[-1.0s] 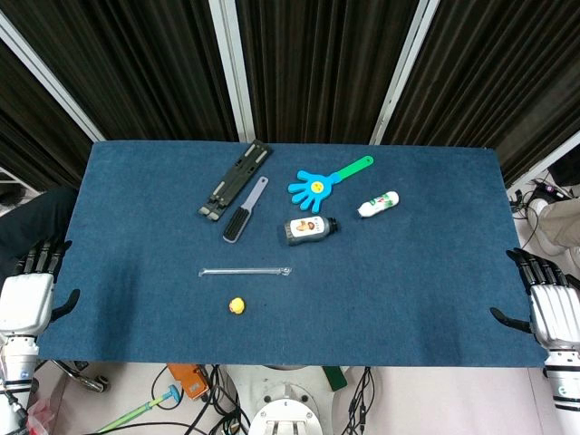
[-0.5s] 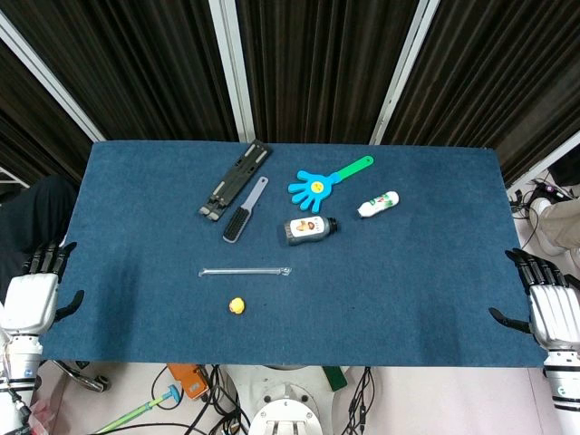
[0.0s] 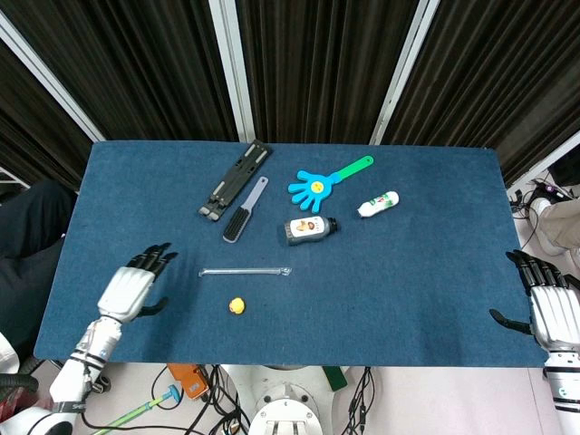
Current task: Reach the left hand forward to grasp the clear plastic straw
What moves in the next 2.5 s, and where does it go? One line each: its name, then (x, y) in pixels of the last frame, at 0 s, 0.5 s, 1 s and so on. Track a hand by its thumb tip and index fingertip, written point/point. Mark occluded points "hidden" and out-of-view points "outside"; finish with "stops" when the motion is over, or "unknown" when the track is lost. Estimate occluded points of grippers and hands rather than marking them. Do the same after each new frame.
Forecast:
clear plastic straw: (245, 271) (245, 271) (245, 271) (247, 274) (252, 279) (257, 281)
left robot hand: (167, 298)/(177, 254) (220, 291)/(235, 259) (228, 286)/(239, 260) (236, 286)/(245, 264) (246, 285)/(253, 269) (250, 286)/(256, 272)

